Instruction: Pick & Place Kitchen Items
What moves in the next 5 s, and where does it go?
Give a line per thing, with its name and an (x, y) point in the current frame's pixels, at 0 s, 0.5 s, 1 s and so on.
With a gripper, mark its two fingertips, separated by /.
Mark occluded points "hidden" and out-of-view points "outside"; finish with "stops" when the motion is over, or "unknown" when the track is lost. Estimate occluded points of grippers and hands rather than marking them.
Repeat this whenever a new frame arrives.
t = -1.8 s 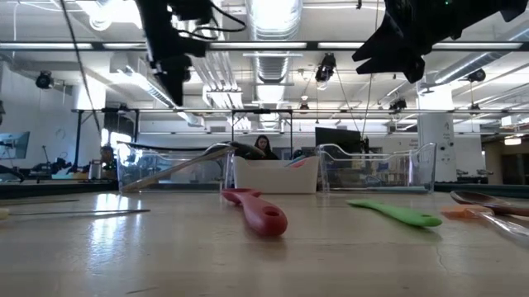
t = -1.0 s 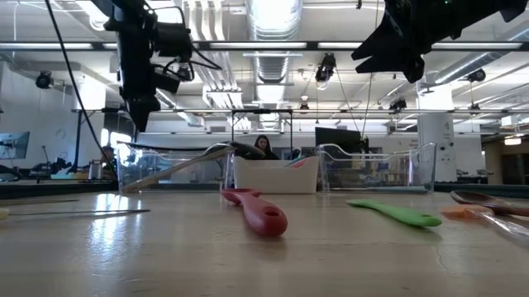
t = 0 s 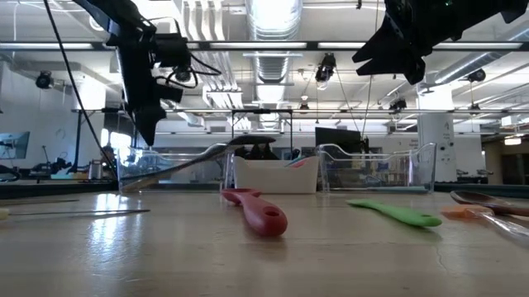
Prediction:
cream-handled knife: (17, 203) (17, 203) (17, 203) (17, 203) (17, 203) (17, 203) (17, 203) (17, 203) (21, 201) (47, 186) (134, 131)
robot's left gripper: (147, 140)/(149, 145) (145, 118)/(150, 114) (71, 107)/(73, 99) outside outside outside outside outside outside outside (29, 150)/(28, 144)

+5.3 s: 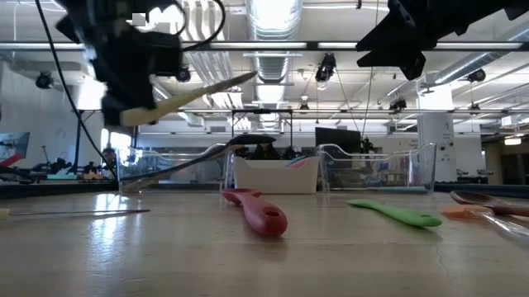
cream-handled knife: (187, 97) (250, 45) (299, 23) (320, 9) (341, 5) (357, 6) (363, 7) (371, 18) (375, 42) (375, 73) (376, 110)
robot's left gripper: (146, 117)/(146, 108) (254, 61)/(253, 52) (304, 43)/(302, 35) (321, 29)/(319, 21) (344, 24)/(342, 16) (365, 25)/(362, 16) (365, 26)/(362, 18) (359, 46)/(352, 18) (299, 65)/(301, 45) (251, 26)/(253, 5) outside
robot's right gripper: (356, 50)/(357, 63) (353, 12)/(354, 27) outside/(353, 15) outside/(353, 17) outside/(352, 21) outside/(352, 20) (351, 7)/(351, 10) (353, 8)/(353, 12) (385, 51)/(387, 52) (384, 72)/(385, 72) (376, 118)/(377, 118)

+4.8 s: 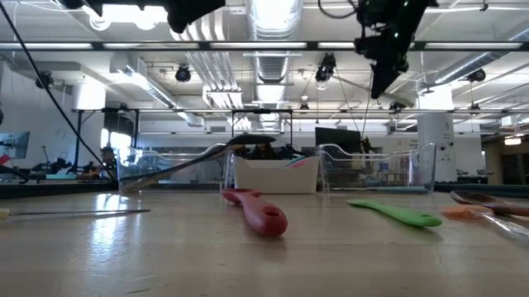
cream-handled knife: (375, 92) (376, 128) (374, 146) (375, 160) (374, 171) (373, 176) (378, 183) (380, 186) stops
robot's left gripper: (227, 5)/outside outside outside outside outside outside (216, 2)/outside (217, 13)/outside (222, 23)/(223, 3) stops
robot's right gripper: (374, 99)/(374, 99) (377, 136)/(377, 136) (379, 152)/(379, 152) (382, 167)/(383, 167) (379, 181)/(380, 181) (377, 182)/(378, 181) (374, 154)/(376, 154) (380, 101)/(386, 103) (415, 64)/(426, 76) (475, 112)/(493, 122) (523, 175)/outside

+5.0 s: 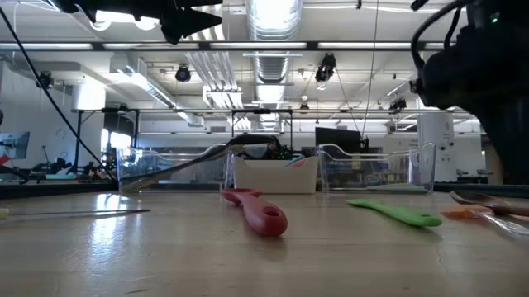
brown wooden spoon: (506, 207) (506, 207) (505, 207) (500, 204) (488, 175) (417, 96) (370, 38) (350, 13) (344, 5) stops
robot's left gripper: (222, 22)/(223, 2) (222, 22)/(223, 2) (222, 21)/(223, 0) (222, 20)/outside (222, 21)/(223, 0) (233, 35)/(235, 11) (272, 37)/(275, 10) (313, 38)/(310, 7) (345, 8)/outside outside outside
robot's right gripper: (523, 175)/outside (522, 216)/outside (524, 230)/outside outside outside (397, 86)/(397, 87) (357, 21)/(357, 21) outside outside stops

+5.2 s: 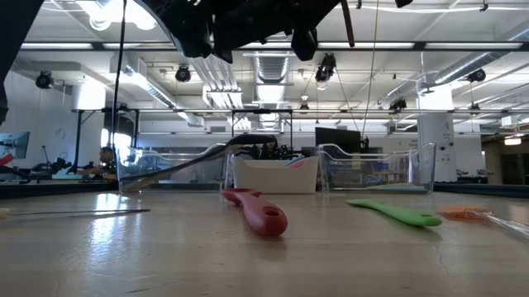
brown wooden spoon: (343, 2) (310, 30) (264, 68) (218, 110) (208, 137) (196, 160) (179, 172) (172, 177) stops
robot's left gripper: outside outside (257, 91)/(258, 90) (213, 118)/(214, 117) (199, 148)/(199, 148) (184, 163)/(184, 164) (179, 156)/(181, 160) (184, 130)/(186, 133) (202, 90)/(203, 88) (199, 31)/(197, 19) (200, 70)/(197, 60)
robot's right gripper: outside outside/(369, 6) (409, 57)/(421, 64) (413, 70)/(425, 76) (413, 70)/(425, 76) (413, 70)/(425, 76) (412, 69)/(424, 76) (412, 69)/(424, 76) (412, 69)/(424, 76) (412, 69)/(423, 75) (394, 64)/(401, 74)

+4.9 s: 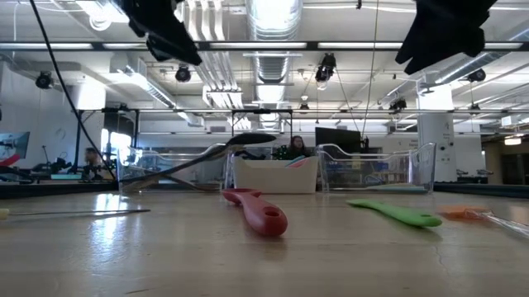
green silicone spatula: (394, 212) (394, 212) (394, 212) (394, 212) (397, 212) (400, 213) (431, 196) (419, 179) (411, 180) (413, 181) (415, 181)
robot's left gripper: (197, 60)/(193, 49) (198, 102)/(196, 93) (211, 92)/(208, 85) (212, 91)/(209, 84) (211, 91)/(209, 84) (212, 91)/(209, 84) (212, 90)/(210, 84) (211, 91)/(209, 84) (211, 92)/(209, 84) (228, 149)/(228, 143) (283, 144)/(285, 133)
robot's right gripper: (399, 62)/(406, 72) (386, 95)/(394, 101) (374, 141)/(394, 146) (357, 170)/(380, 175) (354, 203)/(379, 198) (357, 213)/(376, 207) (368, 203)/(368, 203) (355, 154)/(355, 154) stops

